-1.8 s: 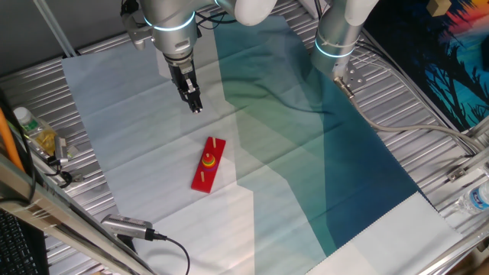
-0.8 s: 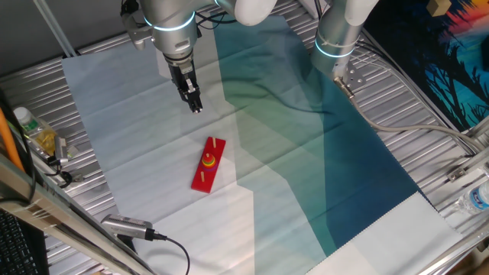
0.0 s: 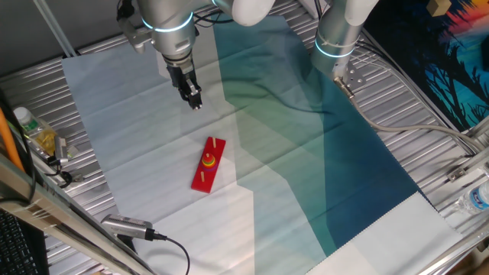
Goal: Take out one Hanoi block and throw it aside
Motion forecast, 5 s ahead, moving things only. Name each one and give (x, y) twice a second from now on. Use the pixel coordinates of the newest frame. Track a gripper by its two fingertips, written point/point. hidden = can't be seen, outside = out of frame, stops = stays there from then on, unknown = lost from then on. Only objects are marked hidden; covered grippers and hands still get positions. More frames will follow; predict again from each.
gripper: (195, 111)/(182, 94) (192, 106)/(186, 102) (189, 104)/(189, 104) (189, 105)/(189, 105) (185, 110)/(185, 110) stops

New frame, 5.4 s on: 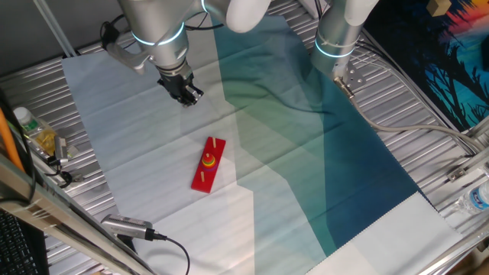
gripper: (186, 107)/(186, 107) (186, 108)/(186, 108) (186, 109)/(186, 109) (191, 119)/(191, 119) (199, 133)/(199, 133) (203, 138)/(200, 136) (207, 143)/(196, 136) (208, 148)/(198, 141) (212, 155)/(201, 148) (213, 158)/(203, 150) (215, 160)/(205, 153)

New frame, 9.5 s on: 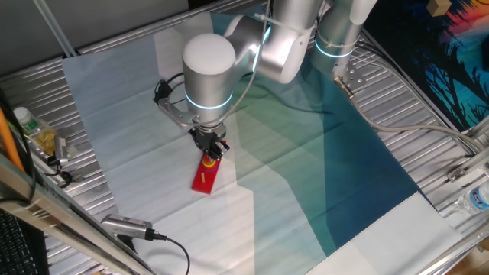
small red Hanoi ring: (209, 159) (207, 159) (206, 158) (205, 156) (202, 154) (197, 150) (190, 144) (185, 141) (182, 138) stops
gripper: (211, 160)/(207, 156) (210, 159)/(205, 156) (209, 159)/(204, 155) (208, 157)/(203, 153) (207, 155)/(202, 152) (201, 151)/(196, 147) (194, 146)/(189, 143) (188, 142)/(183, 139) (185, 139)/(179, 136) stops

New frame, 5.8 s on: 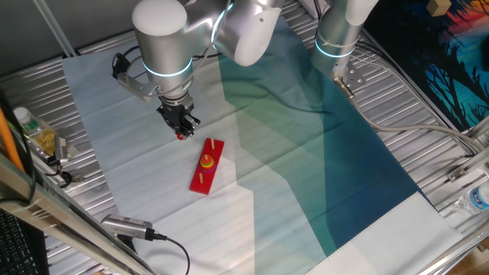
small red Hanoi ring: (180, 137) (181, 137) (181, 137) (183, 138) (186, 145) (193, 155) (202, 165) (209, 172) (209, 173) (205, 173) (210, 177)
gripper: (184, 138)/(179, 135) (184, 138)/(179, 135) (185, 138)/(179, 135) (187, 141)/(182, 137) (189, 147)/(184, 143) (195, 157)/(191, 153) (204, 168)/(200, 163) (211, 174)/(208, 169) (211, 175)/(207, 170) (206, 175)/(202, 170) (212, 179)/(209, 174)

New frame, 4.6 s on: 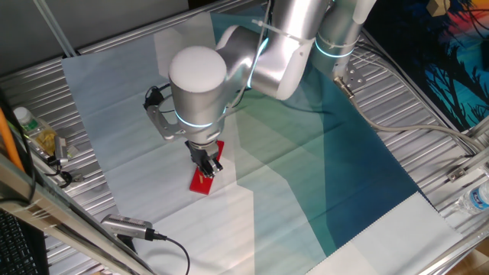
small red Hanoi ring: (204, 173) (211, 178) (215, 181) (217, 182) (217, 181) (218, 181) (218, 181) (218, 181) (221, 185) (225, 190) (227, 192)
gripper: (206, 175)/(203, 170) (213, 180)/(210, 174) (219, 184)/(215, 178) (221, 185)/(217, 180) (222, 184)/(218, 179) (222, 184)/(218, 179) (222, 184)/(218, 179) (222, 184)/(218, 179) (222, 185)/(217, 178) (224, 186)/(216, 176) (219, 182)/(211, 172)

